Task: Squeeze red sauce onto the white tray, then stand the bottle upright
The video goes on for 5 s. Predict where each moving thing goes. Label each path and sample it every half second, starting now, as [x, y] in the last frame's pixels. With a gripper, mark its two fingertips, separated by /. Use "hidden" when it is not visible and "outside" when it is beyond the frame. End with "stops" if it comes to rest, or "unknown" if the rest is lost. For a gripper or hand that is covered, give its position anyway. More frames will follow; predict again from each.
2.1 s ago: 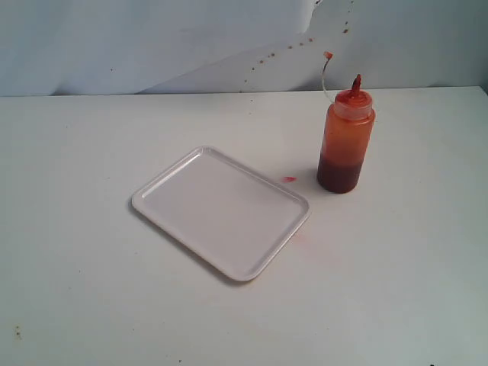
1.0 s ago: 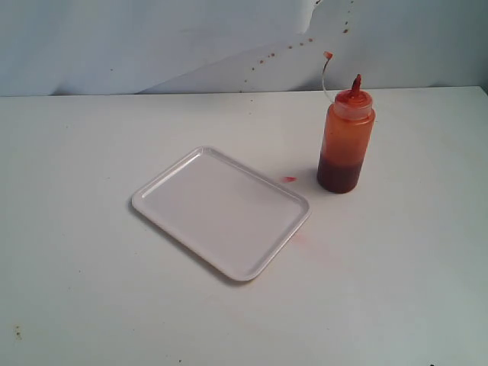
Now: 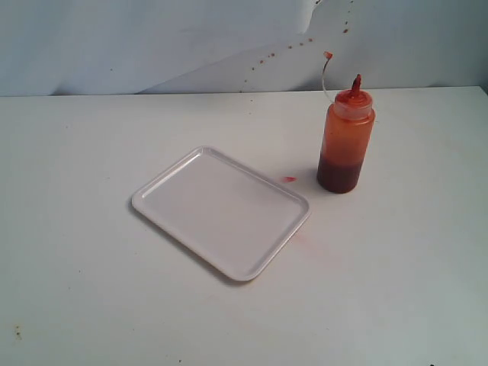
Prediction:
robot's left gripper: outside outside outside outside [112, 59]/[113, 60] [200, 151]/[201, 151] [290, 137]/[303, 153] [290, 143]/[329, 167] [314, 137]/[353, 163] [326, 142]/[366, 169] [326, 138]/[368, 164]

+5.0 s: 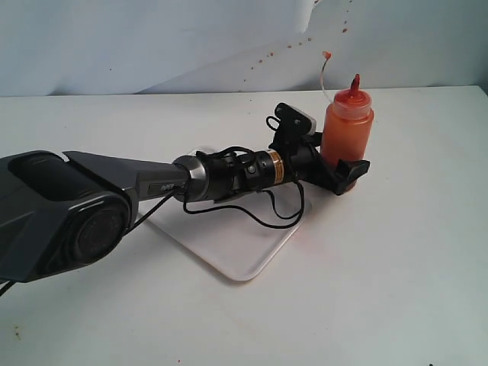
red sauce squeeze bottle: [345, 140] [345, 140] [343, 137] [341, 133] [344, 135] [347, 136] [350, 138] [356, 143] [351, 145] [338, 138] [315, 109]
robot's left gripper: [326, 138]/[368, 164] [326, 137]/[369, 162] [329, 148]/[373, 173] [333, 145]/[364, 159] [338, 147]/[368, 164] [339, 149]/[370, 164] [342, 152]/[372, 166] [351, 159]/[380, 176] [341, 157]/[368, 173] [332, 159]/[355, 179] [311, 125]/[336, 145]

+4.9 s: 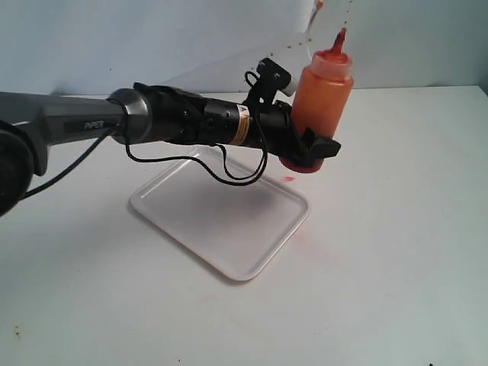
red sauce squeeze bottle: [319, 109] [300, 110] [222, 65] [160, 65] [130, 66] [130, 93] [134, 102] [118, 114] [124, 106] [127, 107] [128, 108]
robot's left gripper: [315, 130]/[339, 150] [295, 127]/[319, 152] [231, 83]/[256, 108] [152, 76]/[179, 99] [110, 74]/[139, 107] [114, 84]/[128, 126] [114, 72]/[118, 118] [109, 80]/[93, 121] [135, 69]/[106, 99] [142, 72]/[110, 99] [143, 73]/[111, 99]
robot's right gripper: outside outside outside outside outside outside outside outside outside outside [363, 105]/[363, 105]

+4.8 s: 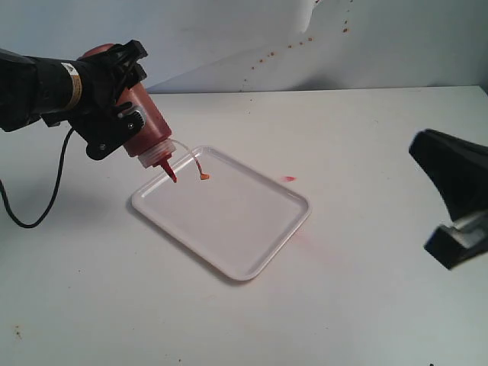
robot's right gripper: [415, 140]/[415, 140] [310, 86]/[310, 86] [273, 79]/[273, 79] [235, 91]/[242, 89] [181, 129]/[220, 98] [158, 119]/[197, 101] [133, 140]/[171, 116] [123, 148]/[156, 121] [127, 141]/[155, 121] [127, 141]/[155, 121] [123, 143]/[164, 116]

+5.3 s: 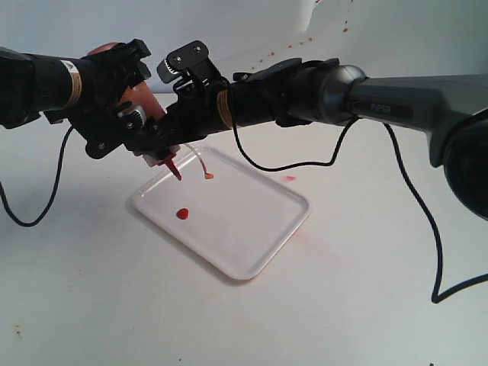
red sauce squeeze bottle: [131, 105] [130, 103] [130, 102] [130, 102] [133, 103] [134, 103] [135, 105] [149, 111] [186, 111] [203, 100] [231, 109]
robot's left gripper: [149, 74]/[117, 99] [148, 71]/[116, 96] [148, 71]/[116, 96] [148, 69]/[116, 95] [148, 69]/[116, 95] [151, 71]/[118, 97] [143, 67]/[113, 96] [143, 79]/[128, 121] [175, 105]/[191, 147] [210, 106]/[234, 145] [247, 128]/[267, 161]
robot's right gripper: [124, 140]/[165, 112] [126, 137]/[164, 111] [124, 134]/[159, 110] [123, 130]/[151, 112] [124, 132]/[152, 114] [155, 115]/[185, 102] [237, 86]/[237, 86] [335, 99]/[335, 99] [402, 91]/[402, 91] [413, 147]/[413, 147] [405, 154]/[405, 154]

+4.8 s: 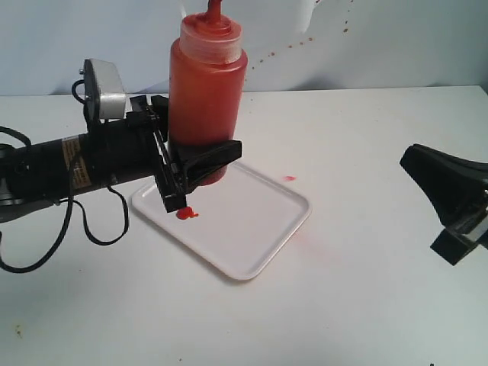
red sauce squeeze bottle: [206, 98] [282, 133] [314, 147] [334, 159] [362, 176] [368, 180] [370, 182] stops
robot's left gripper: [222, 112]/[243, 147] [293, 150]/[312, 185] [319, 161]/[339, 201] [339, 174]/[360, 219] [368, 194]/[390, 245] [372, 197]/[394, 250] stops
robot's right gripper: [408, 152]/[408, 152] [386, 166]/[415, 147] [351, 185]/[410, 139] [350, 185]/[407, 143] [338, 203]/[390, 153] [312, 191]/[361, 139] [313, 180]/[349, 144] stops

